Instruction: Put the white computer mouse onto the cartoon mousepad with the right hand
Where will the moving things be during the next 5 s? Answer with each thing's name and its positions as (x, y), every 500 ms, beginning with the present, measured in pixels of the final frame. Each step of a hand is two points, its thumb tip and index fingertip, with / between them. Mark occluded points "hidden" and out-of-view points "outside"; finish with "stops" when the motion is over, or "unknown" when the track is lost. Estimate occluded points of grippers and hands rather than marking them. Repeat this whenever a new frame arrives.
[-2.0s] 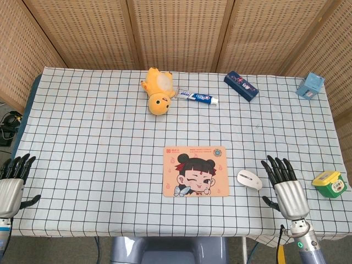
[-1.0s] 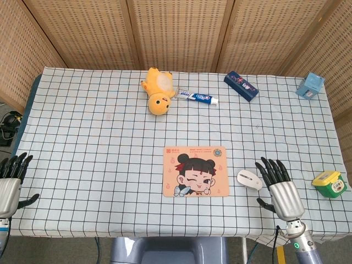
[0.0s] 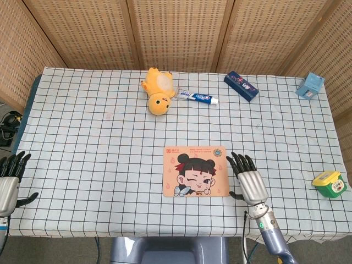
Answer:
white computer mouse: hidden hidden (250, 180) (250, 180) (252, 178) (256, 176) (261, 175) stops
left robot hand: (37, 193)/(30, 154) (37, 193)/(30, 153) (37, 193)/(30, 153) (37, 192)/(29, 153) (37, 192)/(29, 153) (38, 192)/(30, 153) (40, 193)/(33, 154) (41, 193)/(34, 154) (41, 193)/(34, 154) (42, 193)/(37, 154) (43, 192)/(38, 153)
right robot hand: (230, 193)/(227, 157) (230, 187)/(228, 155) (232, 185)/(230, 155) (235, 184)/(234, 154) (240, 180)/(240, 151) (244, 174)/(245, 145) (250, 169)/(252, 141) (257, 164)/(261, 136) (257, 163)/(260, 130) (263, 165)/(255, 134) (261, 170)/(243, 148)

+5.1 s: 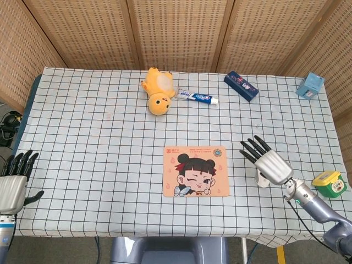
white computer mouse: (264, 175) (264, 175) (264, 175) (264, 175) (264, 175) (265, 176) (263, 177) (247, 172) (224, 165) (202, 166) (194, 170)
right robot hand: (261, 172)/(240, 151) (260, 172)/(243, 155) (262, 173)/(249, 159) (262, 175)/(251, 164) (262, 176)/(251, 166) (263, 177)/(253, 170) (260, 178)/(250, 173) (244, 176)/(235, 171) (221, 172)/(213, 168) (198, 174)/(191, 170) (188, 177)/(180, 173)

